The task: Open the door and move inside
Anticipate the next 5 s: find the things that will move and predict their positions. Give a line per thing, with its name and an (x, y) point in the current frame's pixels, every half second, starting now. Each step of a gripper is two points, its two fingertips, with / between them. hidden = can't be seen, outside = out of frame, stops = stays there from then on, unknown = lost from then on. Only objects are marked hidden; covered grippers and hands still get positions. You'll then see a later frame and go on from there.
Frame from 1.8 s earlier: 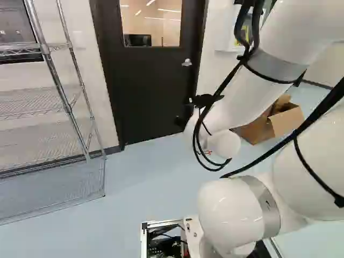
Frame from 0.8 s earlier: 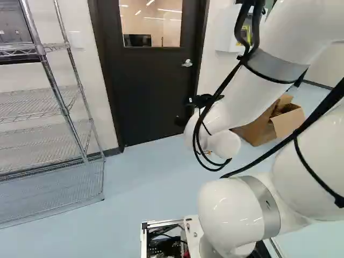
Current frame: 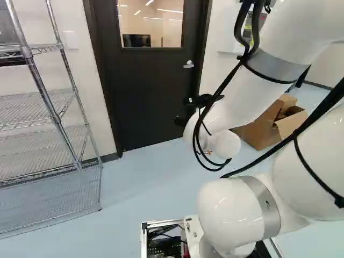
dark door with window: (150, 70) (150, 72) (150, 73) (148, 76) (145, 78) (146, 80) (151, 82) (146, 84) (140, 88) stops
robot's right gripper: (178, 116)/(201, 115) (178, 116)/(201, 115) (178, 116)/(201, 115) (178, 116)/(201, 115) (178, 116)/(201, 115) (178, 116)/(201, 115) (178, 116)/(201, 115) (178, 116)/(201, 115) (178, 116)/(201, 115) (180, 112)/(203, 111) (181, 104)/(204, 104)

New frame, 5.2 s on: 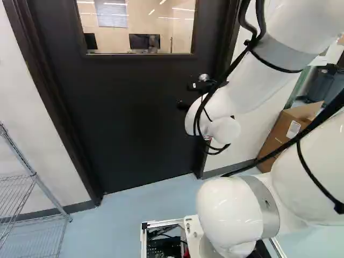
robot's right gripper: (181, 102)/(204, 101) (182, 94)/(205, 94) (182, 87)/(205, 87) (180, 78)/(203, 78) (179, 75)/(201, 76) (178, 76)/(200, 76) (177, 82)/(199, 82) (177, 88)/(198, 88) (176, 94)/(197, 94) (176, 96)/(197, 96) (178, 93)/(199, 93)

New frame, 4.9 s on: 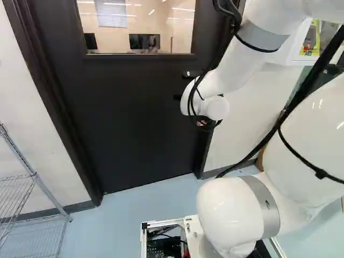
robot's right gripper: (177, 94)/(199, 94) (178, 89)/(200, 89) (178, 82)/(201, 82) (178, 79)/(200, 79) (178, 78)/(200, 78) (178, 82)/(200, 82) (178, 88)/(199, 88) (178, 93)/(198, 93) (177, 98)/(198, 98) (179, 97)/(199, 98) (185, 94)/(204, 96)

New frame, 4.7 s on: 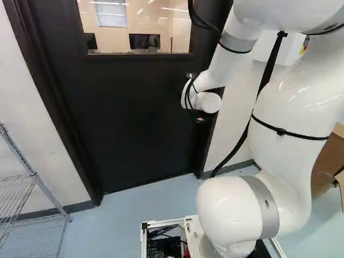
dark door with window: (139, 87) (138, 86) (136, 85) (134, 84) (131, 83) (128, 82) (125, 81) (123, 81) stops
robot's right gripper: (182, 96)/(202, 97) (184, 93)/(203, 95) (181, 91)/(199, 93) (177, 88)/(194, 90) (169, 89)/(186, 89) (159, 90)/(175, 88) (154, 89)/(170, 87) (154, 91)/(171, 89) (155, 94)/(172, 91) (156, 96)/(174, 94) (160, 99)/(179, 97)

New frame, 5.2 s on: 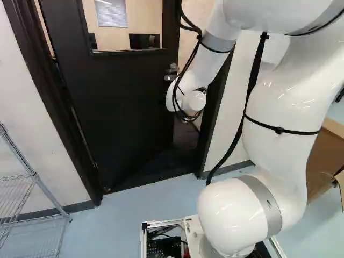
dark door with window: (123, 81) (123, 81) (123, 81) (123, 81) (123, 81) (125, 82) (130, 83) (135, 84) (134, 86) (127, 90) (124, 93)
robot's right gripper: (161, 100)/(180, 98) (165, 101)/(185, 99) (168, 100)/(189, 98) stops

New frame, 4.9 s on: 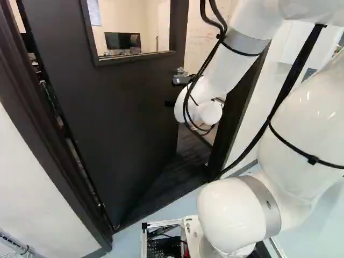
dark door with window: (124, 92) (127, 95) (130, 97) (130, 97) (127, 96) (125, 95) (122, 95) (118, 95) (115, 94) (111, 94) (107, 94)
robot's right gripper: (168, 101)/(189, 98) (168, 101)/(189, 98) (168, 101)/(189, 98) (167, 100)/(188, 98) (163, 99)/(183, 96) (158, 98)/(178, 95) (153, 97)/(173, 94) (148, 96)/(168, 92) (143, 95)/(162, 92) (137, 95)/(156, 91) (131, 96)/(149, 90)

